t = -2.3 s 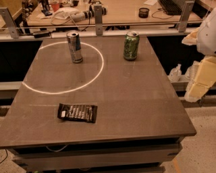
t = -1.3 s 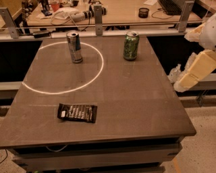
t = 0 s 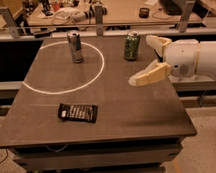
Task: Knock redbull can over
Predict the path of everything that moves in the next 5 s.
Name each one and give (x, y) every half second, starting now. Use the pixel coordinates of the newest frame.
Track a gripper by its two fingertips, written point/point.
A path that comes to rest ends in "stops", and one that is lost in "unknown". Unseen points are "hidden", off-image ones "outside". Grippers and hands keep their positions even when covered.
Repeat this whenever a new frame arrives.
robot gripper with cream fingers: (131, 81)/(148, 39) (121, 82)/(140, 45) (114, 82)/(136, 47) (109, 79)/(134, 48) (105, 71)/(132, 45) (98, 64)/(123, 39) (91, 58)/(115, 35) (83, 59)/(105, 37) (72, 59)/(96, 37) (67, 59)/(93, 37) (65, 58)/(91, 38)

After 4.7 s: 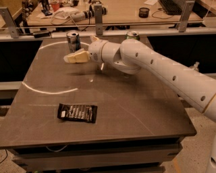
silver and blue Red Bull can: (75, 47) (75, 47) (76, 46) (77, 43) (80, 40) (85, 37) (96, 35) (98, 32) (97, 33) (101, 45) (105, 57)
robot gripper with cream fingers: (65, 59)/(92, 38) (66, 57)/(90, 38) (68, 52)/(85, 39) (71, 47)/(82, 39) (73, 45)/(84, 35) (79, 43)/(89, 33) (89, 42)/(97, 31) (92, 39)/(99, 29) (92, 41)/(98, 30) (97, 53)/(102, 42) (103, 66)/(106, 54)

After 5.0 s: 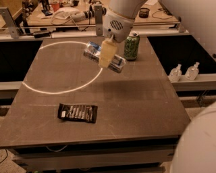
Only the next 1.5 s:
silver and blue Red Bull can: (105, 57) (111, 68) (115, 76) (116, 79)
robot gripper with cream fingers: (103, 66)/(106, 54) (111, 78)/(112, 65) (115, 85)/(116, 72) (117, 89)/(117, 76)

